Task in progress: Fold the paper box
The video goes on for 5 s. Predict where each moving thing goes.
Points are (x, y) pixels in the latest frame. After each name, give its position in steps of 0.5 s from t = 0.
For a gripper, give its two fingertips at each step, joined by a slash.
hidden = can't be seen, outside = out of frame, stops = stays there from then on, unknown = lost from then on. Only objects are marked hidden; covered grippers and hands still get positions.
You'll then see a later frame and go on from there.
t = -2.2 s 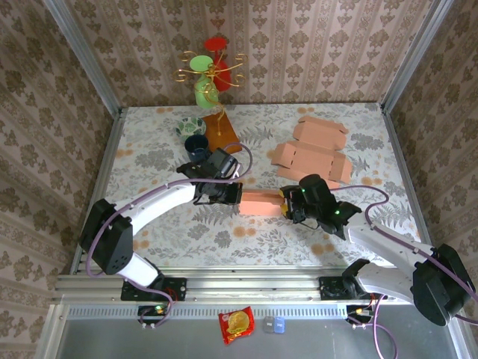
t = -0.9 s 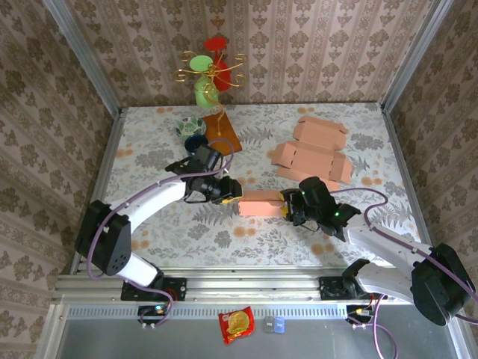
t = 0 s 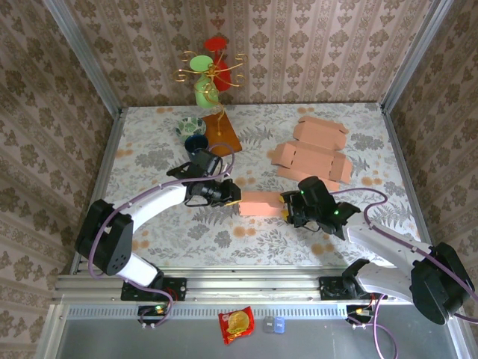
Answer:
folded pink paper box: (262, 203) (262, 203) (262, 203) (260, 203) (254, 207) (256, 213) (258, 219) (237, 219) (216, 219) (199, 217) (192, 213)
robot's left gripper: (238, 200)/(241, 199) (238, 200)/(240, 200) (239, 200)/(241, 200) (234, 201)/(240, 200) (225, 188)/(232, 186) (226, 200)/(232, 198) (235, 205)/(241, 206) (228, 207)/(234, 208) (207, 204)/(214, 205) (193, 209)/(204, 212) (187, 201)/(211, 205)
robot's right gripper: (281, 199)/(283, 211) (289, 178)/(292, 197) (282, 189)/(284, 209) (275, 193)/(277, 205) (268, 197)/(273, 209) (277, 207)/(290, 219) (277, 210)/(292, 212) (267, 211)/(280, 213) (243, 218)/(251, 221) (209, 214)/(217, 218) (204, 211)/(214, 216)

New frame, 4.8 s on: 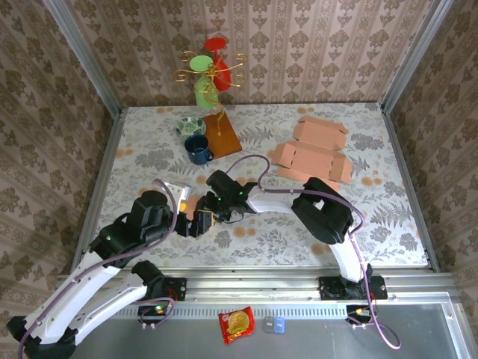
pink paper box blank: (313, 153) (313, 153) (313, 153) (313, 153) (313, 152) (311, 150) (308, 147) (305, 144) (304, 143) stops
robot's left gripper: (187, 205)/(210, 214) (210, 197)/(225, 196) (254, 181)/(264, 177) (273, 174)/(281, 166) (278, 169)/(283, 161) (280, 165)/(283, 159) (281, 157)/(281, 157) (276, 152)/(276, 152) stops
robot's right gripper: (199, 211)/(207, 216) (240, 201)/(250, 208) (310, 182)/(315, 193) (320, 187)/(324, 199) (322, 191)/(326, 203) (321, 193)/(325, 204) (320, 196)/(324, 208) (324, 196)/(324, 208) (317, 177)/(316, 193) (304, 154)/(302, 167) (305, 152)/(303, 160)

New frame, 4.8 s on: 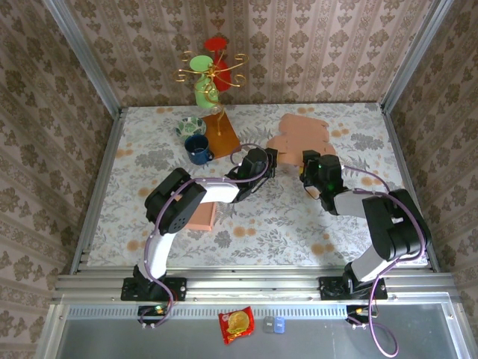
pink paper box blank: (302, 142) (303, 139) (314, 133) (318, 138) (312, 163) (305, 180) (300, 182) (299, 184) (298, 186) stops
robot's left gripper: (276, 151)/(276, 151) (276, 150)/(276, 149) (262, 157)/(264, 145) (242, 165)/(250, 155) (239, 170)/(249, 165) (238, 176)/(248, 172) (237, 179)/(246, 175) (248, 182)/(261, 184) (256, 185)/(270, 194) (260, 187)/(261, 188) (256, 191)/(256, 192)
robot's right gripper: (304, 153)/(302, 163) (304, 152)/(304, 153) (314, 131)/(314, 132) (320, 125)/(320, 126) (319, 161)/(319, 162) (306, 160)/(306, 161) (297, 156)/(297, 156) (295, 163)/(295, 163) (294, 164)/(294, 165) (293, 166)/(293, 166) (293, 149)/(296, 163)

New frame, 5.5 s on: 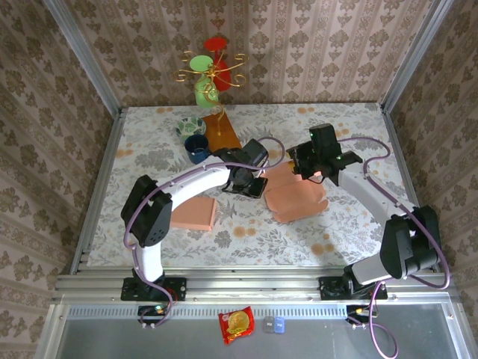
robot's left gripper: (258, 195)/(258, 195) (257, 196)/(258, 196) (254, 192)/(259, 193) (244, 180)/(248, 180) (249, 187)/(253, 188) (257, 190)/(261, 193) (261, 193)/(264, 196) (266, 192)/(267, 194) (267, 191)/(270, 194) (271, 189)/(273, 192) (273, 188)/(276, 191)
robot's right gripper: (288, 155)/(290, 163) (287, 159)/(288, 162) (288, 165)/(288, 166) (289, 165)/(289, 165) (293, 168)/(294, 168) (292, 168)/(292, 168) stops

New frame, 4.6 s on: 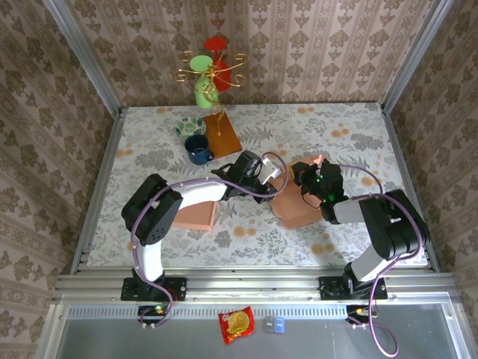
pink paper box blank: (297, 191) (297, 190) (297, 187) (297, 181) (299, 192) (301, 202) (301, 202) (301, 200) stops
robot's left gripper: (273, 190)/(276, 192) (272, 188)/(276, 191) (272, 185)/(277, 187) (269, 180)/(275, 183) (264, 185)/(271, 189) (246, 181)/(253, 186) (250, 190)/(257, 194) (265, 187)/(272, 192) (273, 187)/(279, 191) stops
robot's right gripper: (290, 165)/(290, 166) (289, 167)/(290, 167) (290, 165)/(290, 166) (289, 165)/(289, 165) (294, 169)/(294, 169) (298, 177)/(298, 178) (293, 169)/(293, 169) stops

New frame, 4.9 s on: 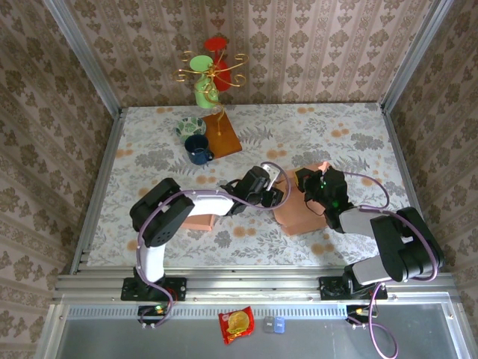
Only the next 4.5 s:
pink paper box blank: (302, 198) (302, 197) (302, 197) (299, 190) (296, 184) (294, 178) (286, 170) (291, 164) stops
robot's left gripper: (272, 188)/(281, 193) (274, 188)/(281, 191) (274, 186)/(280, 189) (276, 185)/(277, 185) (276, 182)/(276, 183) (265, 168)/(266, 168) (258, 169)/(258, 168) (265, 168)/(265, 168) stops
robot's right gripper: (295, 171)/(295, 172) (295, 171)/(295, 171) (295, 170)/(295, 170) (296, 169)/(296, 170) (296, 157)/(298, 170) (325, 128)/(329, 142) (325, 141)/(331, 154) (318, 143)/(321, 160) (319, 131)/(318, 149) (312, 131)/(312, 149)

